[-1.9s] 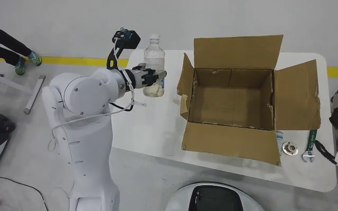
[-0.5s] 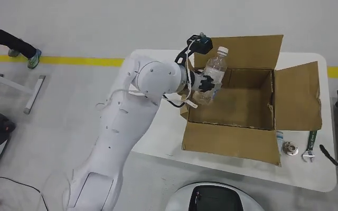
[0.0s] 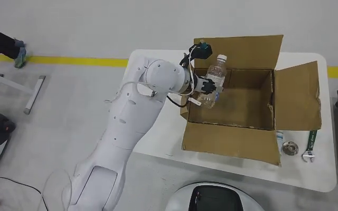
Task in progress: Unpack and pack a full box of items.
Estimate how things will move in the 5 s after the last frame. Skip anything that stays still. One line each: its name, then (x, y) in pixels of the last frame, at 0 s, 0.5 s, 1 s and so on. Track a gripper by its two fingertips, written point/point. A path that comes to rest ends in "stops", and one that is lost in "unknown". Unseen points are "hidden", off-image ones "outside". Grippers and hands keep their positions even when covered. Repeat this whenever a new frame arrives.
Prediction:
clear plastic water bottle: (213, 82) (218, 87) (223, 96) (215, 101) (211, 104) (209, 106) stops
robot's left gripper: (206, 86)/(221, 91) (211, 91)/(226, 96) (215, 100)/(232, 102) (206, 104)/(222, 106) (203, 107)/(219, 108) (197, 105)/(229, 109) (208, 84)/(242, 98) (190, 74)/(228, 85) (161, 73)/(200, 81) stops
robot's right gripper: outside outside outside outside outside outside (331, 139)/(331, 139) (324, 143)/(325, 143) (290, 151)/(317, 151) (271, 145)/(307, 146) (267, 140)/(291, 140)

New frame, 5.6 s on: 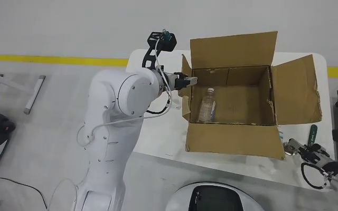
small white spray bottle: (278, 139) (278, 139) (278, 139) (278, 139) hidden hidden hidden (283, 134) (318, 119) (313, 106) (273, 105)
robot's right gripper: (288, 140)/(312, 149) (276, 137)/(292, 141) (271, 135)/(285, 140) (270, 137)/(285, 141) (265, 136)/(284, 141) (262, 137)/(282, 143) (267, 137)/(276, 140) (277, 134)/(285, 137) (336, 114)/outside (306, 110)/(311, 108) (261, 109)/(268, 107)

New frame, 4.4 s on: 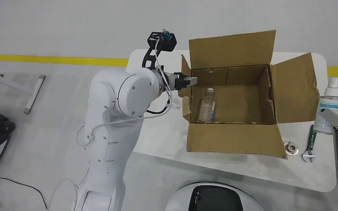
small white spray bottle: (329, 107) (277, 105) (264, 103) (250, 99) (230, 96) (221, 105) (224, 105) stops
robot's left gripper: (159, 73)/(198, 81) (159, 73)/(198, 81) (140, 76)/(177, 78) (136, 77)/(173, 76) stops
robot's right gripper: (321, 110)/(326, 109) (261, 109)/(268, 107) (261, 109)/(268, 107) (245, 99)/(253, 98) (225, 98)/(233, 98) (214, 99)/(231, 98) (257, 82)/(274, 82) outside (302, 140)/outside (289, 150)/(327, 147) (277, 153)/(316, 146)

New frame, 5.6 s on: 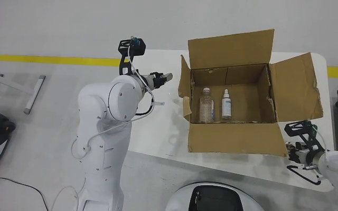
round metal flange: (290, 148) (290, 148) (289, 148) (289, 148) (291, 149) (303, 153) (299, 139) (282, 111) (250, 99) (237, 108) (237, 114)
robot's right gripper: (282, 152)/(300, 149) (283, 149)/(303, 146) (282, 148)/(301, 145) (282, 148)/(299, 145) (291, 146)/(294, 145) (302, 155)/(306, 154) (319, 132)/(322, 131) (286, 109)/(288, 107) (244, 93)/(247, 92) (236, 105)/(238, 104) (234, 115)/(237, 114)

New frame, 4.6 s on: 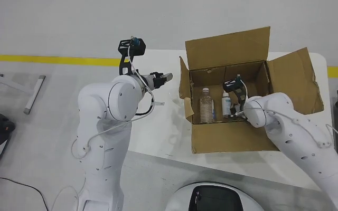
round metal flange: (236, 110) (237, 116) (239, 118) (240, 119) stops
brown cardboard box: (233, 92) (233, 94) (233, 98) (234, 99) (235, 101) stops
robot's right gripper: (235, 108)/(237, 107) (235, 113)/(238, 112) (236, 118)/(239, 117) (237, 115)/(241, 114) (234, 113)/(250, 109) outside outside (319, 133)/(337, 136) (309, 139)/(325, 141) (306, 138)/(321, 140) (304, 137)/(320, 139)

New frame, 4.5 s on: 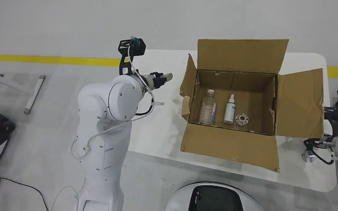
green-handled adjustable wrench: (311, 144) (311, 144) (311, 144) (315, 140) (318, 136) hidden hidden (247, 100) (242, 104) (237, 108) (237, 108)
robot's right gripper: (306, 138)/(321, 140) (304, 137)/(320, 139) (305, 137)/(320, 139) (307, 138)/(313, 139) (327, 122)/(329, 122) outside (313, 86)/(314, 86) (251, 91)/(253, 92) (235, 88)/(261, 93) outside (316, 94)/(316, 94)

